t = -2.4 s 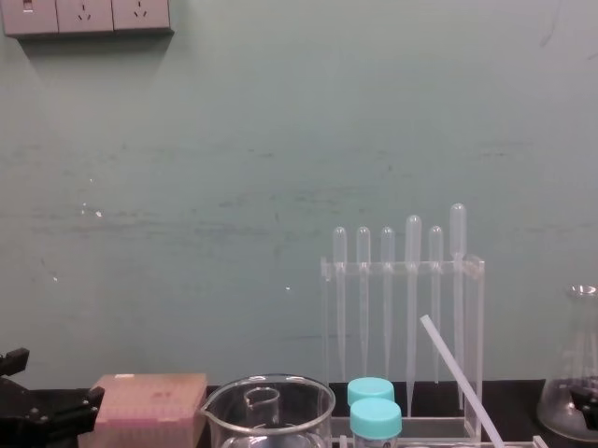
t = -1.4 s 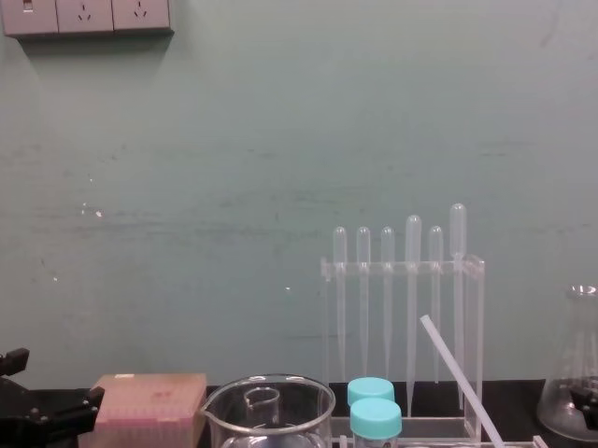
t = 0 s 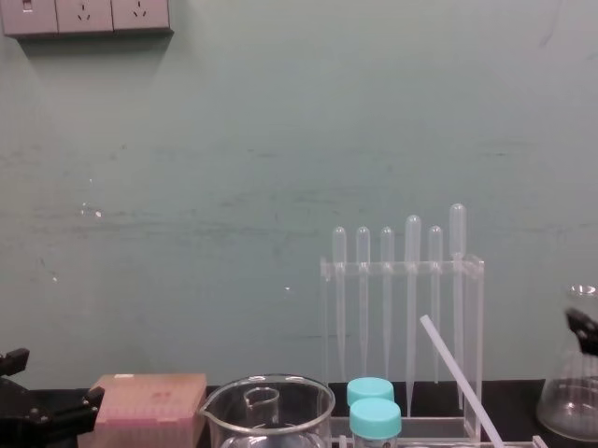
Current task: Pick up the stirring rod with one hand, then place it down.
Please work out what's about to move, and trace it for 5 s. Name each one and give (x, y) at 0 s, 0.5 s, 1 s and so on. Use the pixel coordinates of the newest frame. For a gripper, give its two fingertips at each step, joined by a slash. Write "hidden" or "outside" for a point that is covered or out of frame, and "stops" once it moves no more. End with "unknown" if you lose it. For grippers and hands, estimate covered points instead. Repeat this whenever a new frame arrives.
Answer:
white stirring rod: (491, 429) (491, 429) (491, 429) (491, 429) (491, 429) (491, 429) (491, 429) (487, 405) (469, 332) (479, 282) (500, 293)
right black gripper: (571, 317)/(596, 272) (467, 293)/(533, 236) (441, 335)/(498, 294) (416, 376)/(463, 352) (416, 374)/(462, 351) (424, 369)/(451, 354) (436, 365)/(451, 358) (438, 337)/(449, 331) (428, 257)/(441, 251) (449, 206)/(462, 199) (472, 217)/(485, 209)

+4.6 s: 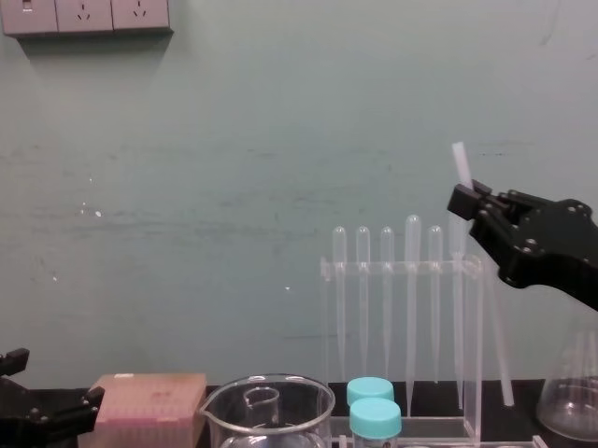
white stirring rod: (483, 274) (504, 298) (502, 296) (501, 294) (500, 292) (500, 292) (500, 292) (500, 292) (500, 292) (499, 294) (497, 297)
right black gripper: (455, 199)/(468, 191) (477, 221)/(490, 214) (475, 220)/(489, 212) (474, 218)/(488, 210) (473, 217)/(487, 208) (473, 217)/(487, 208) (473, 217)/(487, 208) (473, 217)/(487, 208) (473, 217)/(487, 208) (471, 217)/(485, 209) (467, 220)/(482, 211)

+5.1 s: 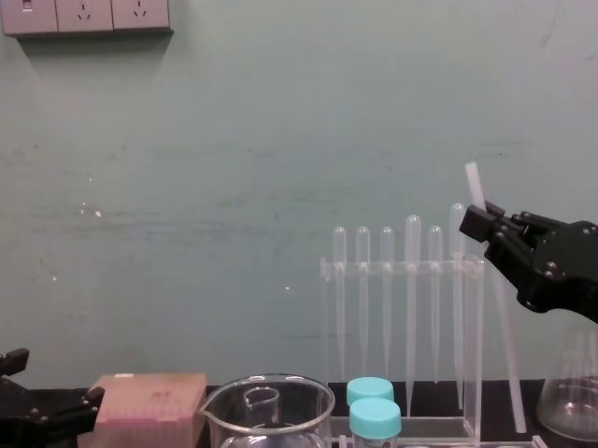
white stirring rod: (496, 298) (501, 310) (497, 334) (489, 371) (486, 402) (487, 411) (488, 420) (490, 429) stops
right black gripper: (466, 220)/(481, 212) (469, 233)/(484, 224) (464, 257)/(480, 249) (452, 296)/(466, 288) (442, 331)/(456, 323) (441, 341)/(455, 333) (433, 343)/(453, 327) (424, 344)/(451, 321) (420, 344)/(461, 308) (464, 284)/(518, 252) (529, 330)/(593, 315)

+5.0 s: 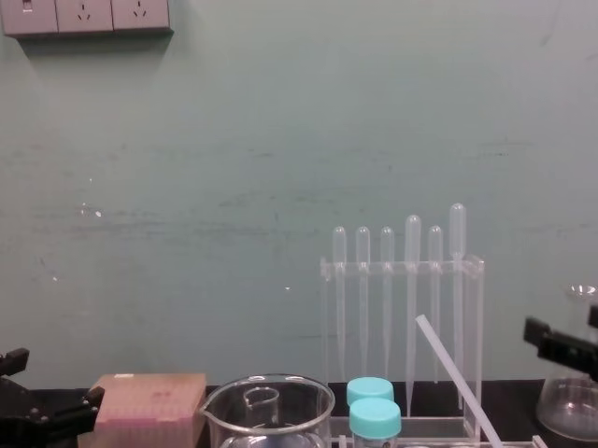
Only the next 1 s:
right black gripper: (529, 330)/(593, 315) (534, 351)/(596, 340) (534, 349)/(596, 338)

